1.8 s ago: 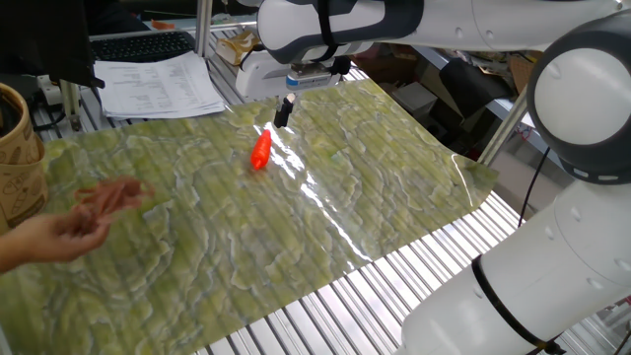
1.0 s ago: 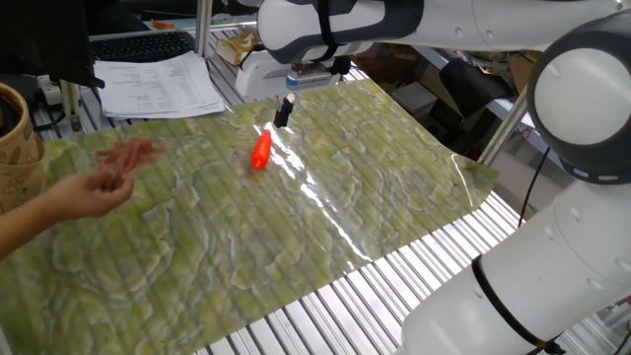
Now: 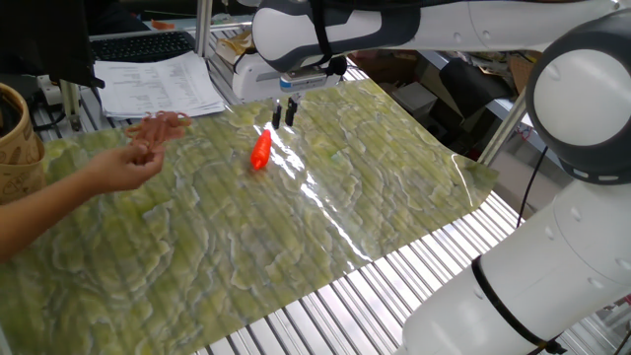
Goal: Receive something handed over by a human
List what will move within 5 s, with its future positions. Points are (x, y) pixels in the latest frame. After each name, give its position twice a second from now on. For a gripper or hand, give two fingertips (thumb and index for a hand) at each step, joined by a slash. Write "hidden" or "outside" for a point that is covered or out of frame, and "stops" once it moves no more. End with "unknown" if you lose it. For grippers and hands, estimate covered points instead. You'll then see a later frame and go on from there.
brown toy octopus: (157, 133) (167, 145) (176, 161) (191, 180) (208, 191) (218, 189) (217, 177) (219, 173) (218, 170) (211, 167) (204, 164)
human hand: (146, 148)/(160, 151) (156, 159)/(169, 162) (162, 178)/(175, 180) (174, 197)/(186, 199) (188, 207)/(201, 212) (199, 203)/(211, 210) (199, 192)/(211, 198) (202, 187)/(215, 192) (203, 183)/(216, 188) (200, 179)/(213, 183) (197, 176)/(209, 179)
gripper: (282, 126)/(282, 126) (282, 126)/(282, 126) (297, 123)/(267, 130) (307, 129)/(271, 136) (333, 140)/(298, 145) (347, 158)/(312, 158) (338, 166)/(303, 158) (314, 162)/(278, 148) (279, 159)/(245, 137) (276, 159)/(241, 139) (260, 165)/(225, 146)

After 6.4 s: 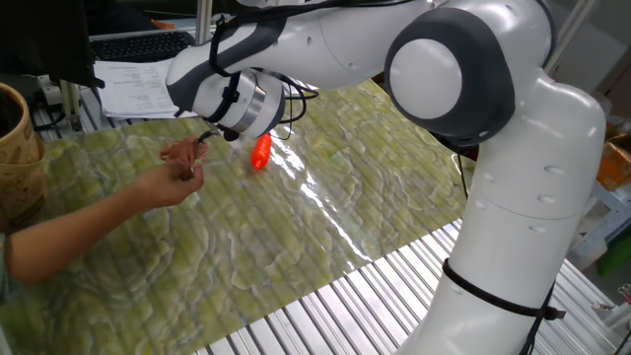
brown toy octopus: (184, 156) (181, 153) (177, 150) (176, 152) (176, 153) (182, 152) (191, 153) (200, 153) (210, 153) (216, 153) (212, 144)
human hand: (187, 167)/(199, 168) (185, 164)/(197, 164) (183, 162)/(196, 162) (186, 166)/(198, 166) (187, 168)/(198, 168) (190, 168)/(201, 169) (195, 168)/(207, 170) (201, 168)/(213, 171) (207, 168)/(218, 173) (211, 166)/(222, 172) (208, 159)/(220, 164)
gripper: (214, 157)/(184, 130) (214, 157)/(184, 130) (190, 130)/(188, 129) (186, 129)/(186, 129) (186, 128)/(186, 128) (199, 129)/(199, 129) (209, 131)/(209, 131) (209, 131)/(209, 131) (209, 131)/(209, 131) (209, 131)/(209, 131) (238, 128)/(196, 122)

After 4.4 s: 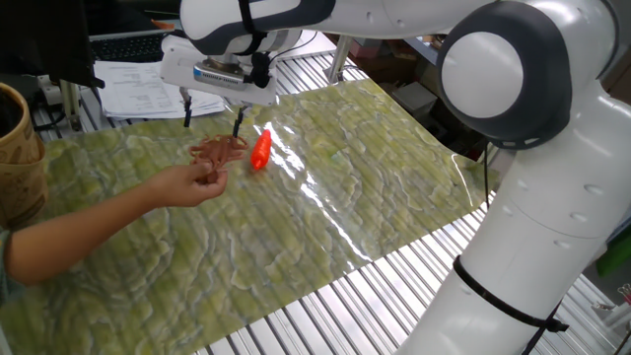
brown toy octopus: (217, 154) (214, 147) (212, 144) (210, 152) (200, 157) (189, 162) (184, 166) (182, 172) (179, 177) (176, 183) (174, 188)
human hand: (211, 168)/(223, 174) (208, 161)/(220, 166) (207, 158)/(220, 163) (206, 166)/(219, 170) (199, 174)/(211, 176) (192, 182)/(204, 181) (189, 187)/(201, 185) (188, 191)/(200, 190) (187, 195)/(199, 195) (185, 198)/(198, 199) (184, 202)/(197, 204)
gripper: (209, 131)/(209, 131) (238, 128)/(196, 123) (254, 119)/(214, 116) (262, 126)/(224, 124) (237, 146)/(199, 143) (221, 146)/(181, 146) (209, 147)/(169, 152) (211, 159)/(171, 168) (209, 183)/(166, 187) stops

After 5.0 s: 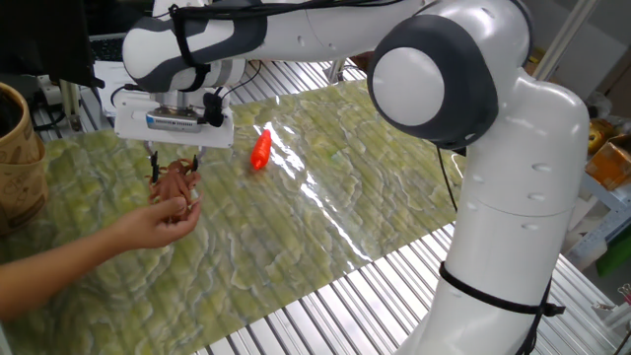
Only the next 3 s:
brown toy octopus: (174, 188) (175, 181) (181, 138) (201, 110) (215, 107) (226, 122) (232, 131)
human hand: (184, 202)/(197, 204) (174, 226)/(183, 231) (42, 240)/(48, 252) (40, 238)/(46, 250) stops
gripper: (209, 183)/(166, 187) (192, 182)/(161, 180) (197, 143)/(166, 140) (213, 103)/(183, 103) (235, 104)/(208, 109) (240, 120)/(214, 125) (234, 126)/(208, 130)

